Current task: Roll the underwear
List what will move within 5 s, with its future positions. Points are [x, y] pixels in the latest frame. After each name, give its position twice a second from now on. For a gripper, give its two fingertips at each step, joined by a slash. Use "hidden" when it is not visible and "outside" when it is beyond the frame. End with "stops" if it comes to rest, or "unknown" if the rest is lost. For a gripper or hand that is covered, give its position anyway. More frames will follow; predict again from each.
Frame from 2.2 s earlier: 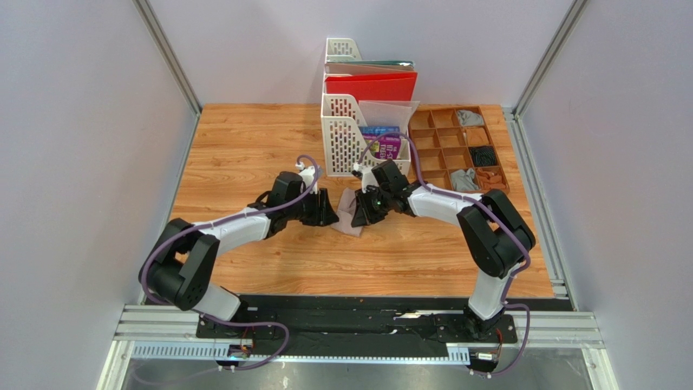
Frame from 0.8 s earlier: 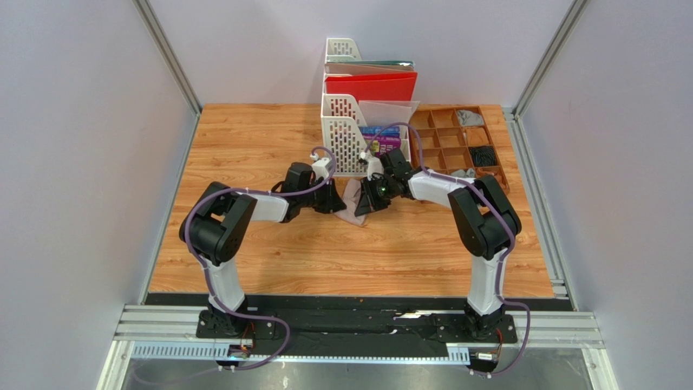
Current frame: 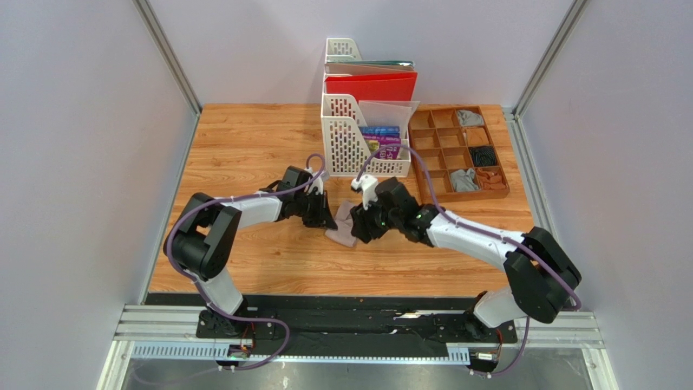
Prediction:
pale pink underwear: [345, 224] [339, 235] [339, 236] [342, 238] [343, 238] [342, 241] [340, 245] [345, 237] stops
robot's left gripper: [336, 228]/[336, 228] [331, 241]/[331, 241] [332, 242]/[332, 242] [334, 242]/[334, 242] [334, 242]/[334, 242] [320, 233]/[333, 229] [303, 236]/[316, 234] [317, 230]/[329, 232] [325, 229]/[335, 232] [329, 234]/[339, 238] [338, 235]/[342, 238]
robot's right gripper: [353, 234]/[363, 224] [335, 254]/[344, 241] [335, 259]/[344, 246] [338, 263]/[348, 250] [346, 257]/[349, 254] [344, 262]/[345, 261] [347, 262]/[348, 261] [349, 250]/[350, 249] stops

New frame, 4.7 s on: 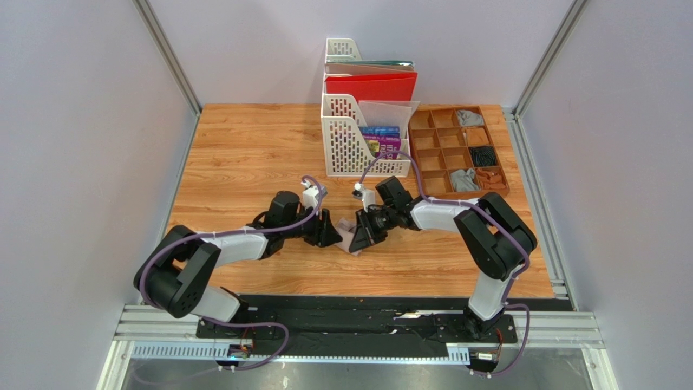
pale pink underwear: [349, 236] [350, 235] [351, 233] [351, 233] [351, 234] [351, 235] [351, 235] [350, 235] [355, 231] [380, 204] [424, 179]
robot's left gripper: [334, 235]/[342, 239] [341, 236]/[341, 236] [342, 231]/[342, 231] [343, 233]/[343, 233] [343, 232]/[343, 232] [342, 233]/[342, 233] [342, 232]/[342, 232] [341, 232]/[341, 232] [334, 229]/[345, 230] [317, 209]/[334, 210] [301, 193]/[317, 194]
robot's right gripper: [352, 249]/[353, 248] [352, 249]/[353, 249] [358, 233]/[369, 229] [354, 217]/[365, 211] [347, 215]/[356, 210] [343, 222]/[351, 217] [345, 227]/[352, 221] [346, 234]/[352, 229] [353, 228]/[353, 228] [377, 201]/[377, 201] [432, 174]/[433, 174]

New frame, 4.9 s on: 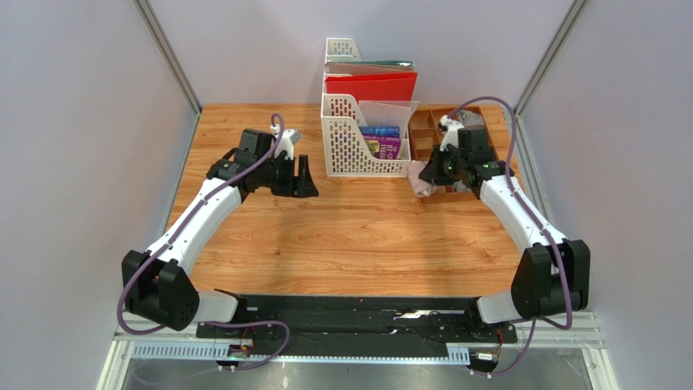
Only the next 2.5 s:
pale pink underwear: [422, 179] [432, 182] stops
robot's right gripper: [423, 177]/[424, 177] [437, 179]/[438, 179] [439, 179]/[439, 179] [438, 183]/[439, 183] [434, 183]/[444, 184] [436, 177]/[452, 178]

